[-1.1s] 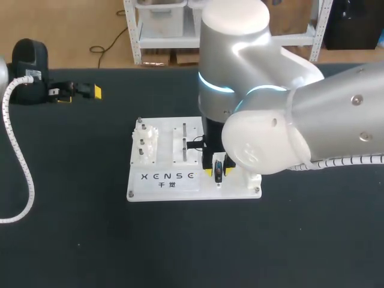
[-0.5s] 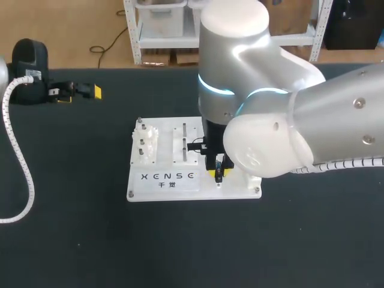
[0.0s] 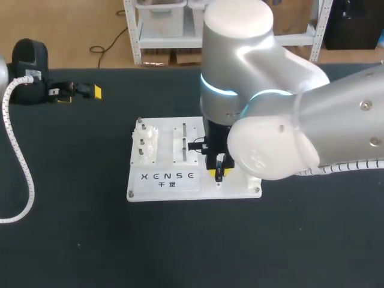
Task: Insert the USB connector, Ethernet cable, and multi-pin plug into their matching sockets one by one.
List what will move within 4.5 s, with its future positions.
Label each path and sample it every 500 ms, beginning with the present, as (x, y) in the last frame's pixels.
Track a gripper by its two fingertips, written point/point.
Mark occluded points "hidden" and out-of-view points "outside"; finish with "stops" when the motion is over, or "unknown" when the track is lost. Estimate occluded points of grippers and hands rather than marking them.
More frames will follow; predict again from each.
black connector plug: (219, 171) (219, 167) (233, 161) (249, 156) (257, 156) stops
robot's right gripper: (217, 174)/(224, 174) (216, 171)/(223, 170) (229, 162)/(236, 162) (248, 159)/(255, 159) (254, 158)/(261, 158) (255, 158)/(263, 158) stops

